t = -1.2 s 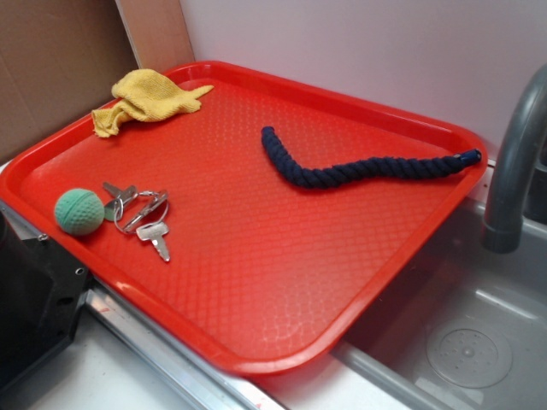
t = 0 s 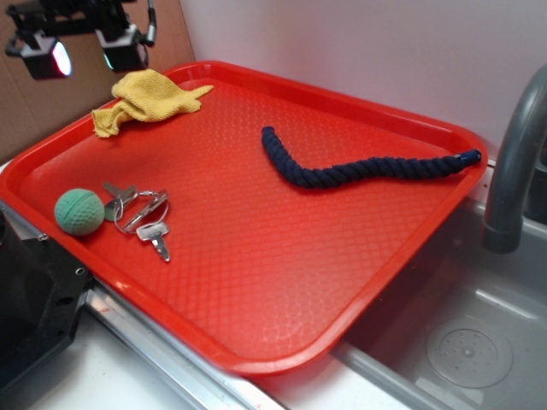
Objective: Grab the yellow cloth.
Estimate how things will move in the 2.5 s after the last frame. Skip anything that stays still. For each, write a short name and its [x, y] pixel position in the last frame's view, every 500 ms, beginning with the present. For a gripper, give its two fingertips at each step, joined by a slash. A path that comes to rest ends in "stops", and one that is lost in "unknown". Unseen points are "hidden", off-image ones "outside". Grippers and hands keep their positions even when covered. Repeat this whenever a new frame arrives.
yellow cloth: [147, 101] [148, 101] [148, 102] [152, 101] [158, 99] [185, 74]
robot's right gripper: [67, 62]/[129, 56] [100, 98]/[155, 78] [106, 121]/[157, 103] [128, 117]/[155, 108] [133, 97]/[150, 93] [163, 52]/[182, 50]

